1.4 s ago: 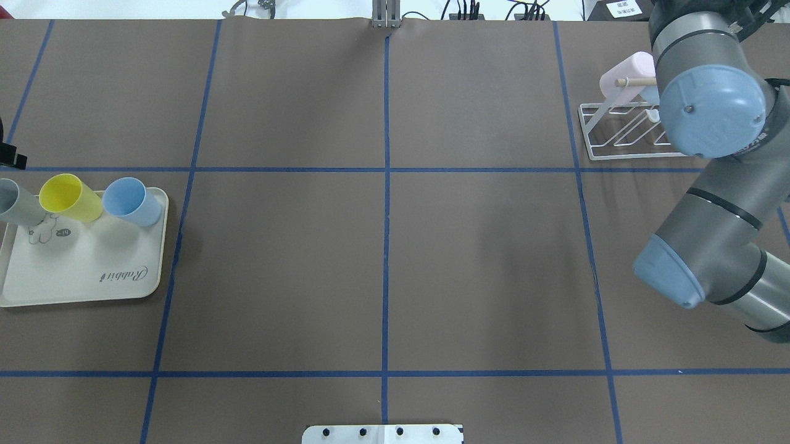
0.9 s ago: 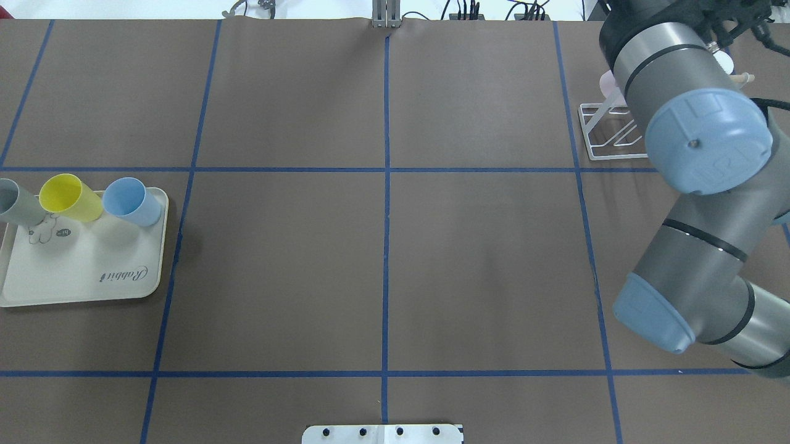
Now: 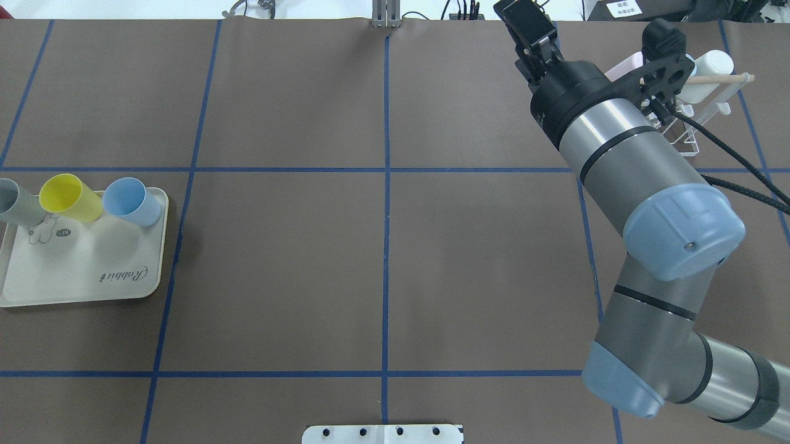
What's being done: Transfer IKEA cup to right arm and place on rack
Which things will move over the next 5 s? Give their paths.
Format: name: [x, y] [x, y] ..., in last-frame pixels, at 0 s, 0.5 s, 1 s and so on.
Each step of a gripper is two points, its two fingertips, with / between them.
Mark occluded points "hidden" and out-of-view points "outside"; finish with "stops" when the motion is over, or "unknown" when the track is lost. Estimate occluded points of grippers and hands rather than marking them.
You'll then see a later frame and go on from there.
grey cup: [16, 203] [16, 203] [16, 203] [16, 203] [16, 203] [16, 203] [16, 203] [7, 187] hidden hidden [1, 62]
robot's left gripper: outside outside outside outside outside/[2, 193] outside/[2, 197] outside outside outside outside outside
robot's right gripper: [502, 6]/[521, 58] [492, 15]/[510, 66] [489, 19]/[508, 70] [490, 21]/[509, 71] [492, 21]/[511, 71] [492, 21]/[511, 71] [492, 20]/[511, 70] [493, 21]/[512, 71] [491, 26]/[511, 74] [475, 36]/[492, 84] [445, 53]/[456, 105]

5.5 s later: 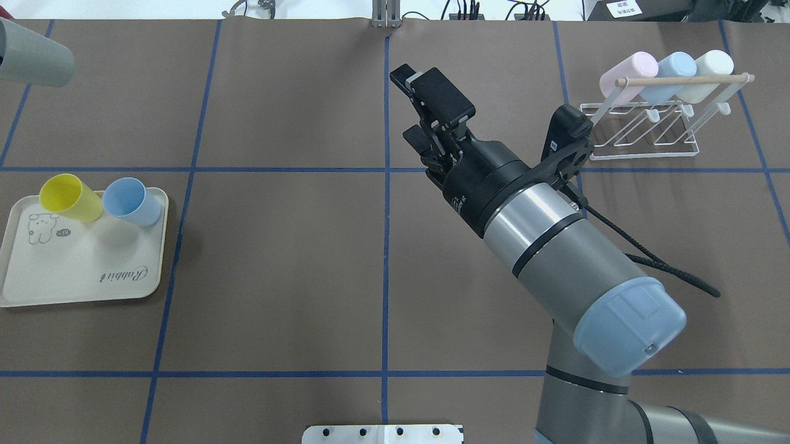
grey cup: [33, 54] [114, 45] [195, 36] [262, 46] [303, 77] [321, 89] [330, 96] [339, 101] [348, 105] stops
robot's left gripper: [4, 67]/[5, 66] [83, 53]/[84, 52] [186, 54]/[185, 52] [262, 83]/[262, 81] [302, 107]/[301, 106] [317, 121]/[317, 119] [323, 124]/[322, 122] [339, 130]/[339, 128] [344, 132]/[344, 130] [345, 133]/[345, 131] [345, 149]/[339, 122]
robot's right gripper: [396, 74]/[407, 128] [350, 89]/[369, 141] [346, 79]/[365, 133] [352, 76]/[360, 132] [355, 71]/[360, 129] [357, 69]/[361, 127] [357, 70]/[361, 128] [357, 72]/[362, 129] [357, 73]/[362, 130] [357, 73]/[361, 128] [355, 77]/[359, 119]

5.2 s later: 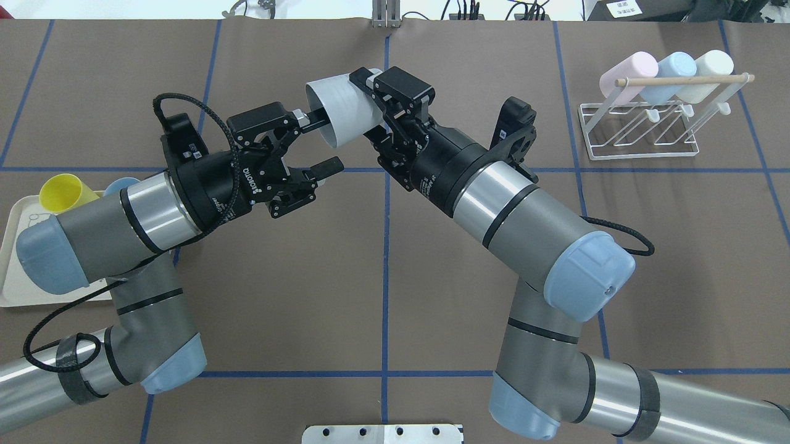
grey cup: [348, 105] [369, 94] [419, 79] [470, 62] [548, 58] [662, 44] [742, 35] [775, 46] [774, 60] [759, 76] [750, 83]
robot's left gripper: [341, 158]/[332, 117] [333, 162]/[320, 111] [307, 158]/[302, 117] [247, 112]/[250, 71] [168, 96]/[184, 66] [91, 90]/[115, 69] outside/[30, 103] outside outside stops
robot's right gripper: [356, 75]/[360, 117] [373, 65]/[378, 105] [421, 51]/[432, 84] [463, 41]/[487, 66] [536, 41]/[566, 59] [650, 33]/[686, 45] [724, 24]/[767, 32] [770, 29]/outside [764, 46]/outside [740, 65]/[782, 70] [727, 75]/[768, 80]

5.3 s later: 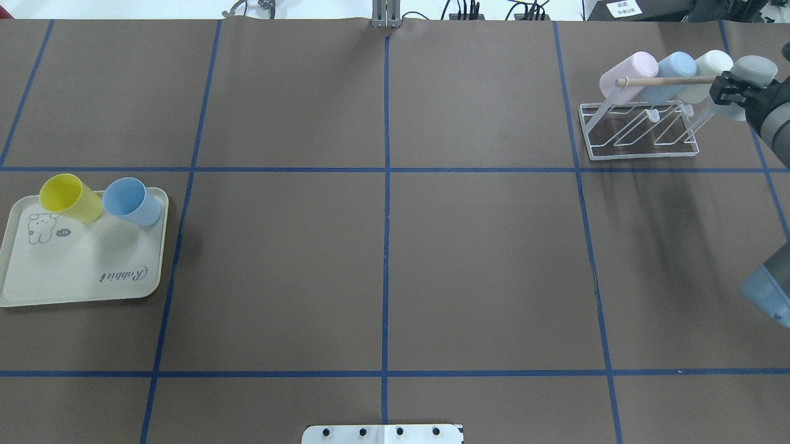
grey cup: [744, 88] [744, 91] [743, 94] [740, 98] [723, 111] [708, 123] [711, 123] [713, 123] [713, 123] hidden hidden
robot's left gripper: outside outside outside outside outside outside outside outside outside/[25, 185] [6, 181]/[47, 179] [16, 187]/[57, 186]
robot's right gripper: [725, 77]/[765, 82] [725, 80]/[766, 84] [725, 83]/[766, 87] [723, 87]/[764, 90] [719, 87]/[772, 92] [717, 82]/[774, 87] [718, 48]/[774, 60] [716, 0]/[746, 34] outside/[674, 38] [647, 0]/[640, 50] [632, 6]/[622, 57]

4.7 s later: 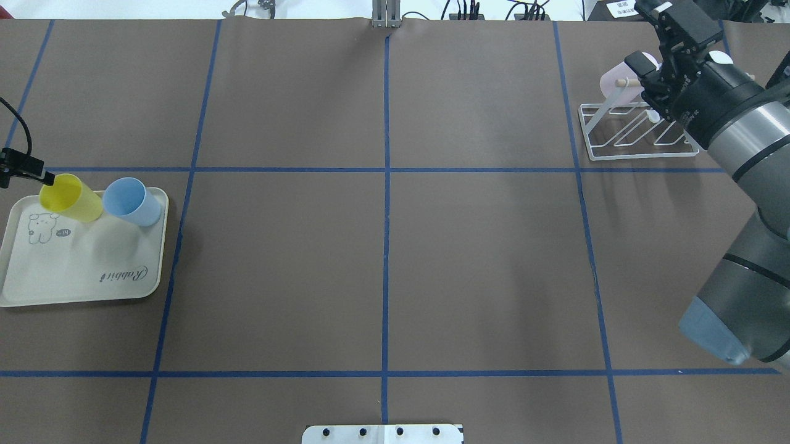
yellow cup: [72, 199] [72, 199] [72, 199] [72, 199] [65, 184] [39, 131] [13, 78] [34, 45] [76, 22] [162, 42] [279, 93]
robot's left gripper: [10, 182]/[51, 180] [20, 189]/[60, 189] [32, 193]/[64, 194] [41, 197]/[64, 198] [46, 192]/[48, 192] outside outside outside [65, 42]/[65, 41] [158, 65]/[158, 63] [268, 113]/[268, 112]
robot's right gripper: [641, 2]/[631, 53] [627, 9]/[618, 59] [626, 11]/[617, 60] [625, 11]/[616, 61] [622, 14]/[614, 63] [612, 25]/[607, 72] [593, 37]/[588, 83] [582, 52]/[574, 95] [559, 63]/[552, 106] [530, 74]/[524, 117] [481, 90]/[477, 133]

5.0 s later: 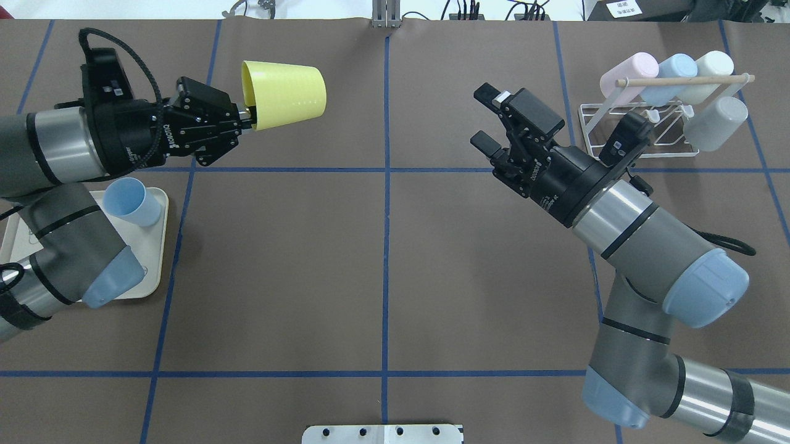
yellow cup: [284, 95] [301, 97] [297, 78] [306, 82] [319, 95] [336, 107] [344, 113] [355, 119] [359, 121] [359, 118] [365, 109]
robot's left gripper: [270, 114]/[270, 113] [289, 118]/[289, 116] [290, 98]/[290, 97] [293, 92]/[293, 91] [311, 114]/[311, 113] [327, 127]/[327, 125] [335, 132]/[335, 131] [347, 138]/[347, 137] [351, 140]/[351, 139] [349, 148]/[348, 134] [340, 160]/[333, 120]
robot's right gripper: [478, 91]/[475, 134] [413, 107]/[416, 149] [371, 99]/[376, 144] [351, 92]/[359, 138] [354, 87]/[362, 133] [356, 88]/[364, 133] [357, 86]/[366, 131] [358, 85]/[366, 131] [358, 85]/[365, 129] [359, 84]/[364, 118] [367, 74]/[371, 109]

